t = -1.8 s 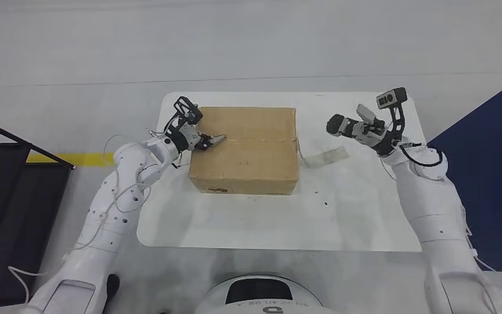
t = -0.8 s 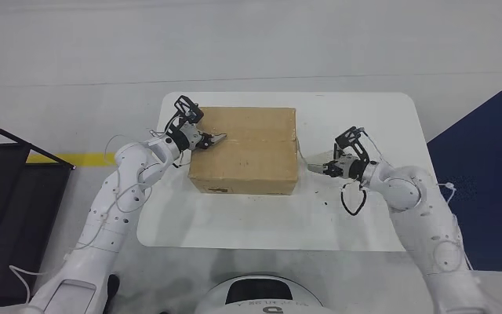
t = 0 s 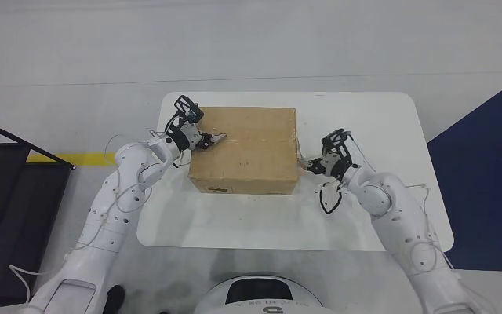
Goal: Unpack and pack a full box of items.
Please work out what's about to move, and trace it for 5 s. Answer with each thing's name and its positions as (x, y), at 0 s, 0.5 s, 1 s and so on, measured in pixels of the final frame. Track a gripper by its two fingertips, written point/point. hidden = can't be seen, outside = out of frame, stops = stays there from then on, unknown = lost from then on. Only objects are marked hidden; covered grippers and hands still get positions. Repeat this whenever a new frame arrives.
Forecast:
clear packing tape strip: (318, 157) (314, 151) (308, 126) (292, 123) (275, 120) (261, 122) (252, 130) (246, 136) (240, 141) stops
robot's left gripper: (195, 104)/(226, 136) (195, 104)/(226, 136) (195, 104)/(226, 136) (195, 104)/(226, 136) (195, 104)/(226, 136) (195, 104)/(226, 136) (195, 104)/(226, 136) (186, 94)/(221, 125) (159, 88)/(200, 116) (166, 98)/(205, 127) (173, 103)/(210, 133)
robot's right gripper: (293, 161)/(321, 142) (284, 151)/(314, 136) (294, 126)/(328, 121) (285, 124)/(327, 118) (246, 116)/(297, 98) (217, 68)/(281, 52) (241, 75)/(294, 70) (290, 99)/(319, 102) (283, 109)/(300, 125) (276, 115)/(291, 135) (274, 119)/(288, 140)

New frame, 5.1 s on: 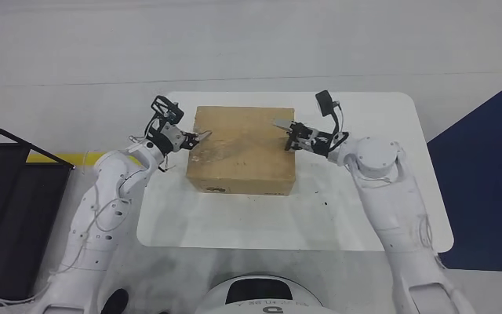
robot's left gripper: (174, 104)/(211, 134) (176, 106)/(214, 137) (180, 108)/(219, 143) (223, 118)/(250, 161) (236, 113)/(259, 155) (195, 101)/(231, 136) (130, 106)/(180, 130) (112, 130)/(164, 141) (120, 130)/(172, 139) (154, 144)/(163, 134) (177, 143)/(172, 125)
robot's right gripper: (272, 120)/(286, 141) (268, 118)/(278, 144) (266, 115)/(275, 141) stops

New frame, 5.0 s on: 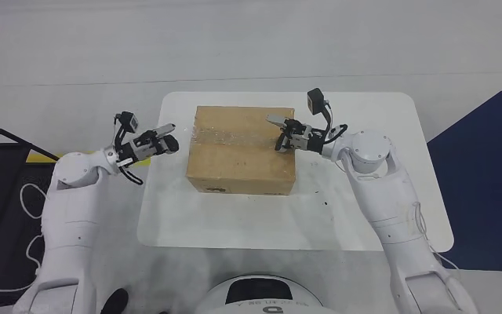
brown cardboard box: (242, 150) (242, 150) (242, 150) (242, 150) (242, 150) (236, 150) (231, 150) stops
clear packing tape strip: (239, 139) (239, 138) (238, 137) (236, 136) (234, 133) (231, 130) (225, 131) (221, 133) (221, 135) (222, 138) (224, 139)
robot's left gripper: (177, 143)/(172, 125) (191, 132)/(192, 124) (188, 124)/(188, 124) (186, 122)/(186, 122) (190, 114)/(190, 114) (182, 99)/(182, 99) (175, 111)/(175, 111) (169, 118)/(169, 118) (168, 122)/(168, 122) (169, 130)/(169, 130) (173, 134)/(173, 134)
robot's right gripper: (266, 115)/(275, 141) (266, 115)/(275, 141) (266, 115)/(275, 141) (304, 104)/(292, 128) (297, 105)/(291, 135) (304, 114)/(293, 141) (287, 110)/(283, 137) (275, 110)/(276, 138) (266, 111)/(270, 140) (261, 108)/(268, 138) (260, 108)/(267, 138)

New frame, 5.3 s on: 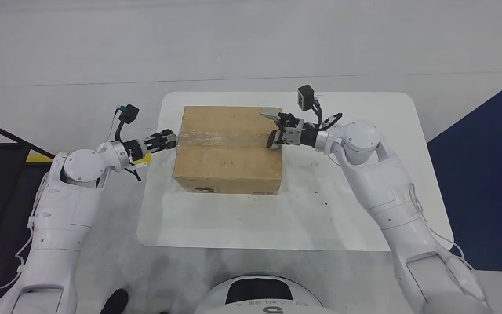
robot's right gripper: (260, 109)/(266, 138) (260, 109)/(266, 138) (241, 112)/(255, 139) (211, 117)/(235, 142) (184, 116)/(213, 143) (162, 116)/(194, 143) (154, 116)/(187, 144) (181, 114)/(210, 142) (205, 117)/(231, 146) (252, 112)/(268, 146) (306, 101)/(302, 136)

